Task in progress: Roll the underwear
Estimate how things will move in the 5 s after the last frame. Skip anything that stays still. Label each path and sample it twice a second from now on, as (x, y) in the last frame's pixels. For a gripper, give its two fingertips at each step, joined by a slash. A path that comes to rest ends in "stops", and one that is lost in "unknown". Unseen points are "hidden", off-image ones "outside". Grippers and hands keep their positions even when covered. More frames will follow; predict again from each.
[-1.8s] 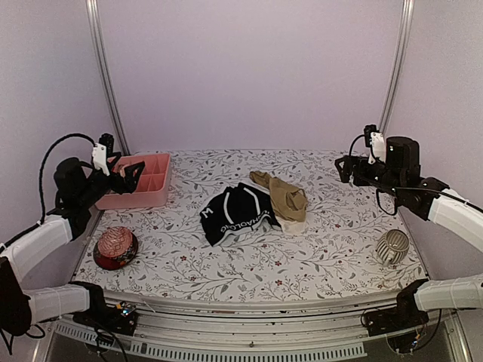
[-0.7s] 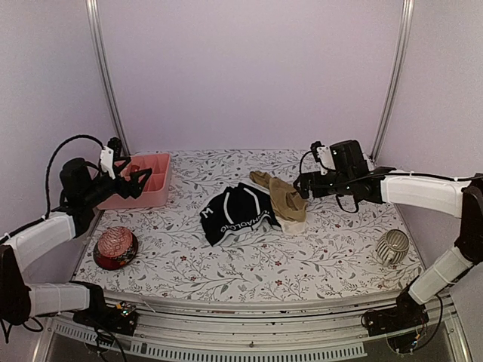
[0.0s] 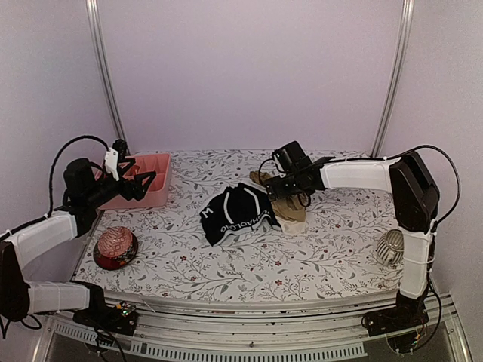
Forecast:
tan underwear with cream waistband: (285, 200) (285, 200) (285, 200) (289, 198) (330, 200) (343, 203) (344, 205) stops
robot's left gripper: (135, 161)/(155, 174) (136, 161)/(156, 174) (137, 162)/(157, 175) (137, 162)/(157, 175) (138, 162)/(158, 175) (140, 164)/(160, 178) (150, 169)/(168, 184) (179, 180)/(195, 194) (192, 194)/(210, 211) (187, 195)/(204, 215) (190, 183)/(206, 203)
robot's right gripper: (267, 191)/(293, 182) (263, 197)/(286, 189) (274, 194)/(279, 192) (285, 187)/(285, 187) (340, 157)/(340, 157) (347, 168)/(357, 168) (307, 185)/(335, 179) (294, 190)/(321, 182) (290, 201)/(316, 193) (278, 214)/(302, 203) (279, 232)/(303, 219)

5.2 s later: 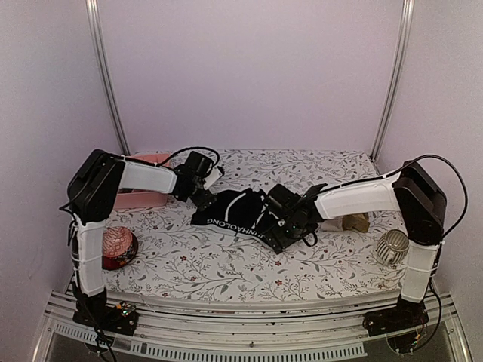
black underwear with white trim: (239, 215) (243, 221) (243, 221) (243, 221) (243, 221) (243, 221) (246, 219) (253, 222) (256, 235) (253, 239) (253, 240)
robot's left gripper: (193, 180)/(208, 200) (182, 158)/(200, 178) (178, 183)/(196, 199) (184, 191)/(200, 202) (184, 205)/(196, 212) (187, 216)/(193, 219) (196, 209)/(196, 209) (232, 208)/(232, 208) (214, 246)/(214, 246) (212, 263)/(212, 263) (214, 262)/(214, 262)
robot's right gripper: (273, 247)/(297, 232) (266, 246)/(293, 230) (285, 228)/(312, 215) (305, 206)/(333, 199) (304, 209)/(331, 202) (309, 205)/(337, 198) (309, 205)/(337, 198) (307, 209)/(334, 200) (290, 218)/(312, 200) (238, 205)/(257, 189) (224, 229)/(239, 214)

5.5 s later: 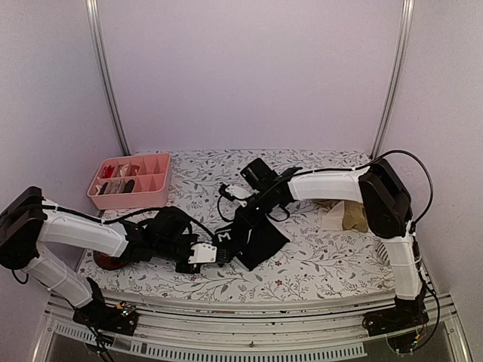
black underwear with white trim: (253, 241) (261, 245) (259, 247) (258, 247) (258, 247) (258, 247) (258, 246) (258, 244) (255, 250) (252, 256) (251, 256)
robot's left gripper: (213, 259)/(213, 260) (214, 232)/(214, 232) (209, 262)/(209, 263) (209, 266)/(209, 267) (209, 266)/(209, 267) (209, 266)/(209, 267) (209, 266)/(209, 267) (209, 258)/(209, 259) (211, 245)/(211, 246) (208, 267)/(207, 269) (207, 268)/(206, 270)
robot's right gripper: (234, 224)/(235, 224) (266, 221)/(271, 216) (249, 235)/(266, 217) (227, 229)/(242, 213) (227, 237)/(236, 225) (227, 238)/(236, 226) (231, 238)/(236, 232) (242, 221)/(242, 221) (264, 252)/(265, 250) (265, 284)/(274, 263) (250, 303)/(253, 279)

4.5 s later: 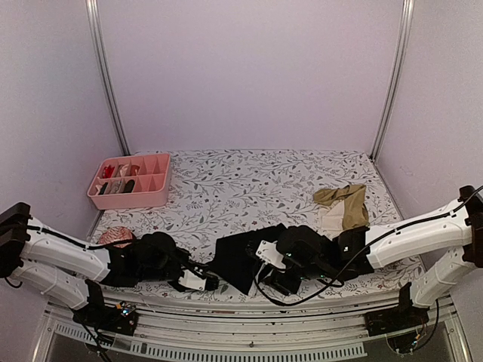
black underwear with white trim: (251, 256) (251, 256) (251, 256) (253, 254) (255, 251) (260, 250) (262, 250) (263, 250) (263, 249) (261, 244) (254, 239)
robot's left gripper: (208, 267)/(207, 269) (207, 268)/(206, 269) (207, 268)/(206, 269) (207, 268)/(207, 270) (208, 247)/(208, 251) (208, 216)/(209, 225) (207, 223)/(212, 258) (222, 229)/(224, 264) (229, 235)/(231, 252) (231, 224)/(232, 225) (221, 193)/(221, 193)
robot's right gripper: (262, 285)/(271, 263) (249, 302)/(252, 278) (248, 300)/(248, 284) (251, 289)/(251, 288) (252, 264)/(252, 263) (267, 220)/(267, 220) (280, 215)/(280, 215) (282, 212)/(282, 212) (281, 212)/(282, 212) (285, 204)/(285, 204) (292, 184)/(292, 184)

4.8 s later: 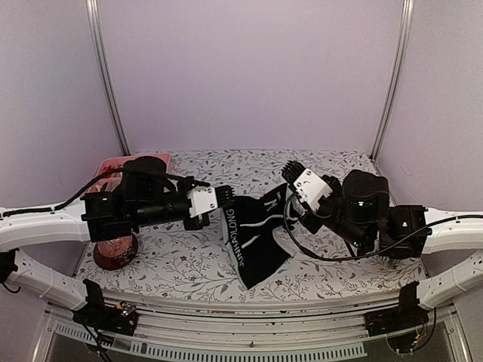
black underwear with white trim: (258, 234) (248, 247) (243, 251) (245, 235) (243, 216) (242, 218) (240, 219) (240, 234) (238, 236) stops
robot's left gripper: (229, 198)/(229, 198) (204, 201)/(204, 201) (203, 220)/(203, 220) (214, 193)/(214, 193) (211, 174)/(211, 174) (208, 178)/(208, 178) (206, 188)/(206, 188) (207, 212)/(207, 212) (210, 235)/(210, 235) (212, 244)/(212, 245) (213, 241)/(210, 259)
robot's right gripper: (290, 186)/(290, 186) (283, 202)/(283, 202) (274, 188)/(274, 188) (268, 169)/(268, 169) (261, 158)/(261, 158) (255, 166)/(255, 166) (257, 170)/(257, 170) (264, 212)/(264, 212) (263, 237)/(263, 237) (265, 244)/(265, 244) (262, 263)/(268, 245)

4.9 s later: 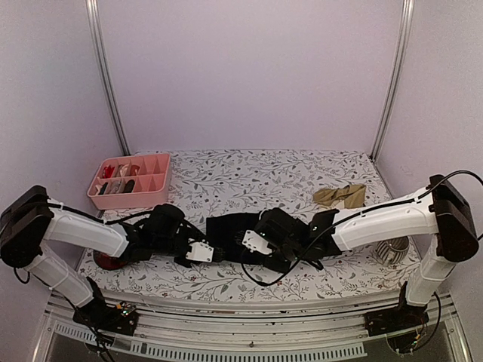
robot's left gripper: (213, 243)/(211, 255) (203, 209)/(204, 242) (206, 197)/(213, 223) (202, 195)/(212, 218) (200, 191)/(212, 214) (198, 188)/(212, 210) (195, 194)/(209, 217) (194, 193)/(207, 215) (191, 187)/(206, 209) (200, 187)/(213, 209) (217, 204)/(220, 211)
robot's right gripper: (263, 261)/(268, 247) (253, 237)/(268, 215) (255, 212)/(274, 198) (274, 203)/(280, 199) (266, 203)/(283, 196) (260, 214)/(276, 207) (268, 211)/(269, 210) (278, 214)/(279, 214) (274, 215)/(289, 209) (264, 198)/(273, 194) (253, 211)/(256, 210)

